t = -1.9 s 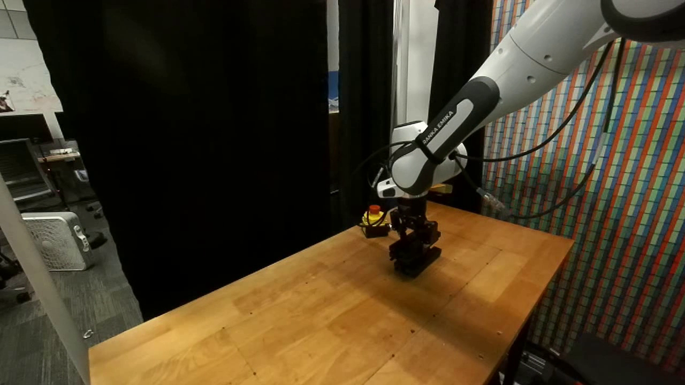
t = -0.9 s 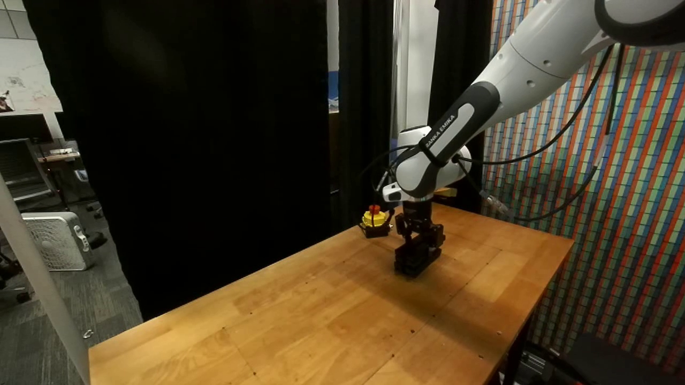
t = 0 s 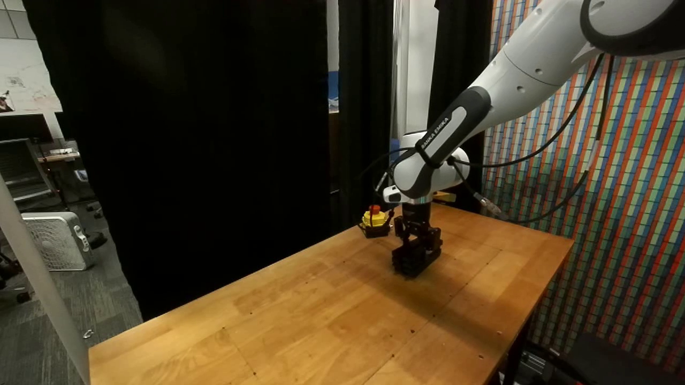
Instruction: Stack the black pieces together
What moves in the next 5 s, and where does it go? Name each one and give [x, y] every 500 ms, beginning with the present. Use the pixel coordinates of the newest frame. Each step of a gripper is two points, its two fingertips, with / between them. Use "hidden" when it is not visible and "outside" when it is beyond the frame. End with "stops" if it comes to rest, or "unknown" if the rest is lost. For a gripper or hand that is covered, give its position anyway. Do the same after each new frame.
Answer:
gripper: [408, 252]/[426, 260] [408, 250]/[426, 258] [408, 251]/[427, 258] [409, 251]/[428, 258] [408, 247]/[434, 256] [397, 231]/[420, 240] [363, 217]/[374, 230] [335, 236]/[338, 252] [327, 270]/[331, 290] [342, 319]/[355, 346] [327, 370]/outside

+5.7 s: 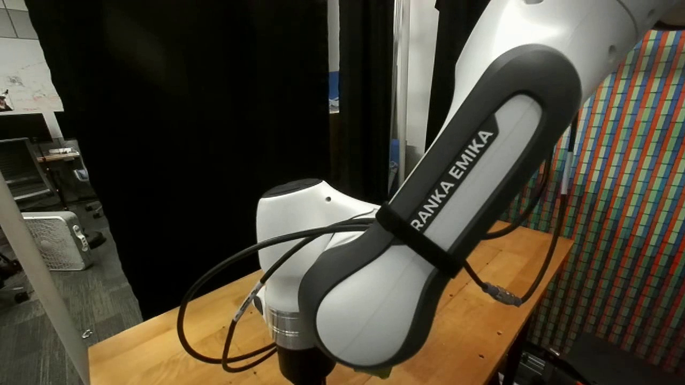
black slotted piece: hidden hidden hidden hidden hidden hidden [400, 347] [431, 260] [435, 222] [427, 218] [420, 222]
gripper: outside outside outside outside outside outside [385, 332]/[392, 362] [419, 250]/[434, 267] [421, 217]/[438, 228] [413, 214]/[431, 222] [408, 221]/[426, 229]

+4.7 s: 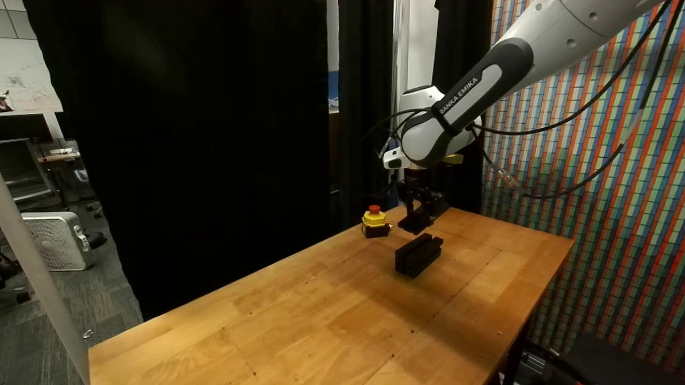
black slotted piece: [424, 217] [419, 224] [418, 232] [419, 237] [420, 240] stops
gripper: [412, 216]/[430, 224] [407, 223]/[425, 232] [406, 232]/[424, 240] [407, 236]/[425, 244] [409, 239]/[427, 246] [408, 241]/[427, 248] [408, 241]/[427, 249] [406, 237]/[431, 247] [416, 212]/[439, 220] [460, 163]/[480, 165] [510, 138]/[521, 137]

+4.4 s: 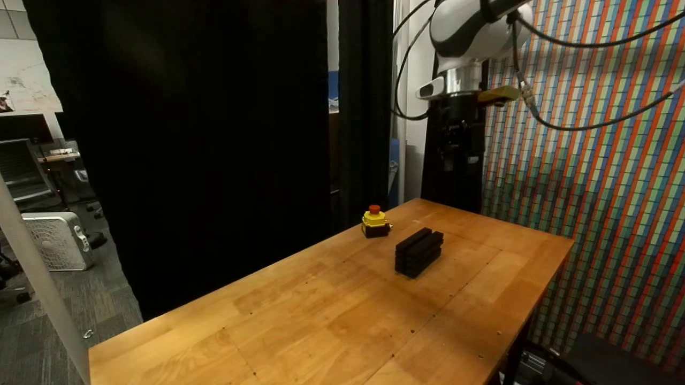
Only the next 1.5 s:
gripper: [449, 172]/[470, 175] [502, 138]/[516, 137] [529, 161]/[524, 162] [563, 180]/[537, 180]

